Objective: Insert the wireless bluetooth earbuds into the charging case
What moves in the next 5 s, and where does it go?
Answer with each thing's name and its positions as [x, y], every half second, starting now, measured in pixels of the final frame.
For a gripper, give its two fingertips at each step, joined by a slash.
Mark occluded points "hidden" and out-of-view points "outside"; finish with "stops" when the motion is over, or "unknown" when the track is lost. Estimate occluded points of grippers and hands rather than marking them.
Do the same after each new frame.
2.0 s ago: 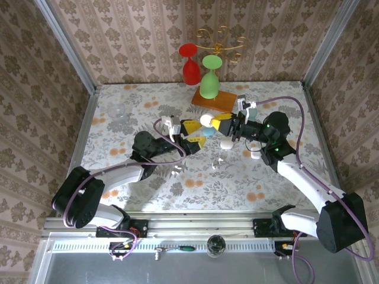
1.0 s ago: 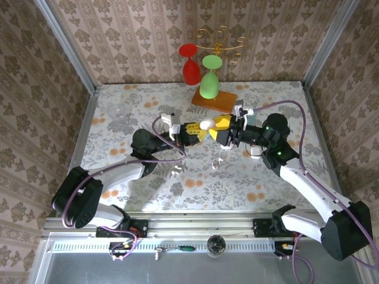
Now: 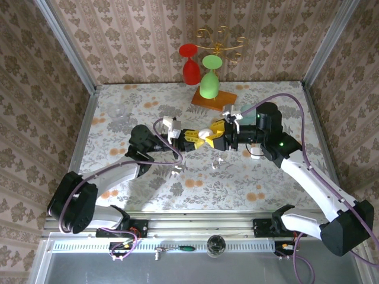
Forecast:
round white charging case: [205, 134] [204, 139] [203, 137] [202, 134] [196, 132] [181, 130] [166, 127] [154, 124] [146, 120] [141, 118] [152, 123]
white earbud: [178, 168] [178, 168] [178, 168] [178, 168] [178, 168] [178, 168] [178, 168] [178, 168] [179, 168] [182, 169] [196, 171]
robot's left gripper: [203, 138]/[203, 139] [203, 140]/[203, 145] [204, 138]/[204, 143] [204, 138]/[204, 141] [203, 136]/[203, 140] [199, 138]/[199, 141] [176, 134]/[177, 138] [146, 122]/[149, 123] [140, 119]/[143, 121] stops
robot's right gripper: [206, 139]/[208, 131] [207, 139]/[207, 137] [205, 138]/[206, 136] [206, 138]/[207, 133] [205, 129]/[213, 117] [207, 129]/[216, 116] [208, 135]/[220, 131] [182, 156]/[191, 152] [175, 162]/[182, 159] [174, 168]/[179, 166] [179, 168]/[182, 166]

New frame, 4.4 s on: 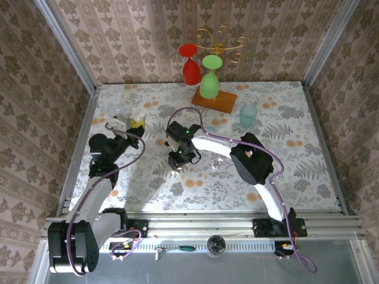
round white charging case: [139, 117] [150, 122] [161, 127] [161, 129] [154, 128] [148, 128] [149, 130] [159, 135] [172, 142] [187, 141] [194, 139]
white earbud: [179, 169] [193, 171] [207, 173] [213, 174] [213, 174] [213, 175] [213, 175] hidden hidden [198, 140] [195, 136]
robot's left gripper: [140, 119]/[143, 121] [141, 120]/[143, 121] [157, 125]/[159, 127] [164, 129]/[166, 131] [146, 130]/[149, 131] [148, 131]/[150, 132] [148, 132]/[151, 133] [156, 136]/[158, 137] [173, 144]/[175, 146] [187, 144]/[189, 146] [198, 142]/[199, 145]
robot's right gripper: [174, 167]/[179, 164] [176, 167]/[179, 165] [205, 171]/[208, 170] [207, 170]/[215, 167] [206, 170]/[212, 166] [209, 174]/[215, 169] [209, 173]/[213, 169] [210, 173]/[213, 170] [209, 159]/[213, 157] [204, 142]/[208, 141] [195, 133]/[198, 132]

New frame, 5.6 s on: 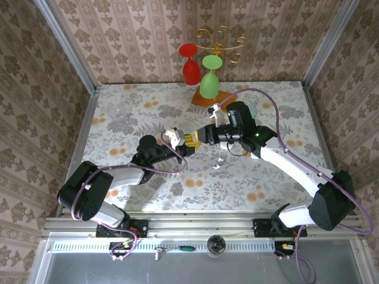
round white charging case: [195, 137] [194, 135] [194, 135] [194, 135] [194, 136] [194, 138] [195, 139] [196, 138] [195, 138] [195, 140] [181, 135]

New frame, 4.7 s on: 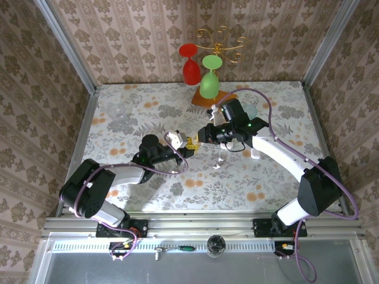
round white charging case: [195, 140] [168, 130] [145, 120] [135, 115] [135, 114] [136, 114] [137, 115] [150, 123] [175, 138] [179, 141] [182, 143]
white earbud: [175, 173] [175, 173] [175, 173] [175, 173] [175, 174] [175, 175] [176, 176] hidden hidden hidden [185, 141]
robot's left gripper: [197, 143]/[199, 145] [180, 136]/[181, 138] [142, 120]/[144, 121] [135, 115]/[138, 116] [136, 115]/[139, 116] [137, 116]/[139, 117] [137, 116]/[140, 117] [152, 124]/[154, 125] [175, 141]/[177, 143] [183, 145]/[184, 148] [184, 146]/[184, 149]
robot's right gripper: [197, 139]/[199, 139] [201, 138]/[208, 137] [184, 158]/[195, 156] [168, 165]/[175, 163] [168, 171]/[174, 169] [171, 175]/[176, 173] [174, 174]/[176, 173] [188, 164]/[190, 162] [197, 135]/[200, 133] [188, 137]/[190, 135] [186, 140]/[188, 138]

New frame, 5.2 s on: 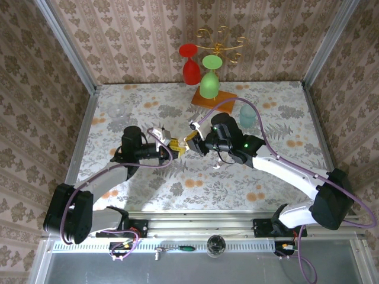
robot's right gripper: [186, 141]/[188, 138] [186, 142]/[188, 140] [182, 147]/[187, 140] [185, 139]/[194, 131] [189, 141]/[196, 136] [189, 135]/[198, 130] [183, 134]/[194, 131] [189, 144]/[200, 141] [188, 134]/[198, 132] [188, 142]/[198, 138] [187, 152]/[190, 145]

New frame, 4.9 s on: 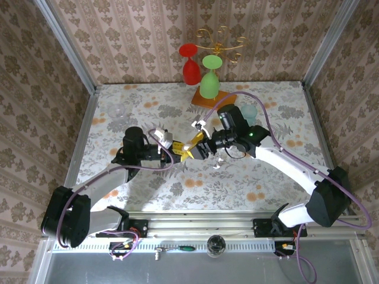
round white charging case: [187, 148] [193, 146] [200, 144] [190, 149] [184, 151] stops
rectangular white charging case: [256, 153] hidden hidden hidden hidden hidden [256, 153] [256, 153] [252, 151] [233, 142] [214, 143]
robot's left gripper: [188, 150]/[188, 153] [188, 151]/[188, 156] [180, 138]/[187, 158] [180, 140]/[187, 160] [179, 141]/[187, 161] [192, 145]/[197, 165] [194, 144]/[199, 164] [193, 143]/[198, 163] [191, 141]/[197, 161] [172, 129]/[185, 138] [190, 134]/[199, 136]
robot's right gripper: [188, 152]/[192, 143] [189, 152]/[189, 149] [201, 140]/[204, 140] [185, 146]/[188, 146] [186, 142]/[196, 143] [234, 137]/[249, 140] [247, 151]/[265, 152] [248, 155]/[260, 156] [249, 155]/[258, 155] [232, 146]/[240, 142] [213, 149]/[218, 141]

